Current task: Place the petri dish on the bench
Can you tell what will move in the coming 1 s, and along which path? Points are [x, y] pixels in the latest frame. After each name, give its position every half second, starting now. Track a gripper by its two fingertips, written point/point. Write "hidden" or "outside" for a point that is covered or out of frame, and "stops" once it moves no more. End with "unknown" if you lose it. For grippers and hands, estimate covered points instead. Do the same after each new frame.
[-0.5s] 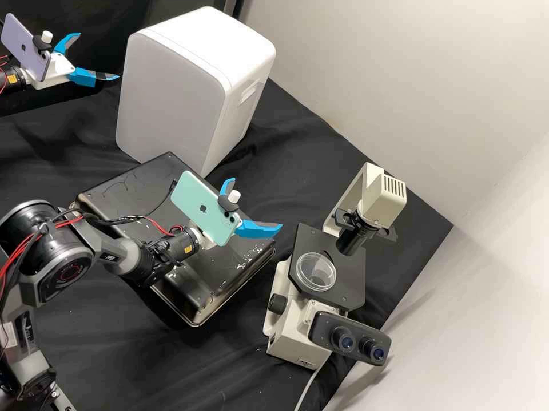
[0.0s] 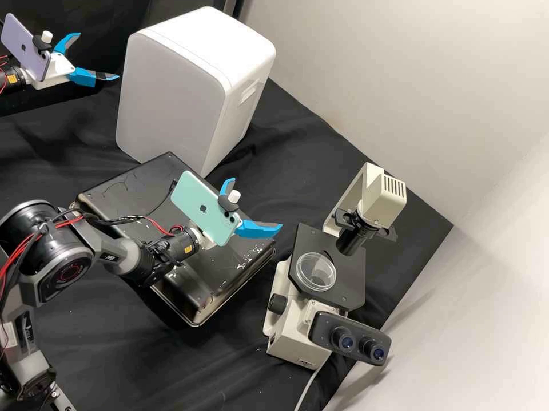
left gripper: [81, 33]/[120, 76] [96, 49]/[125, 99] [95, 70]/[117, 123]

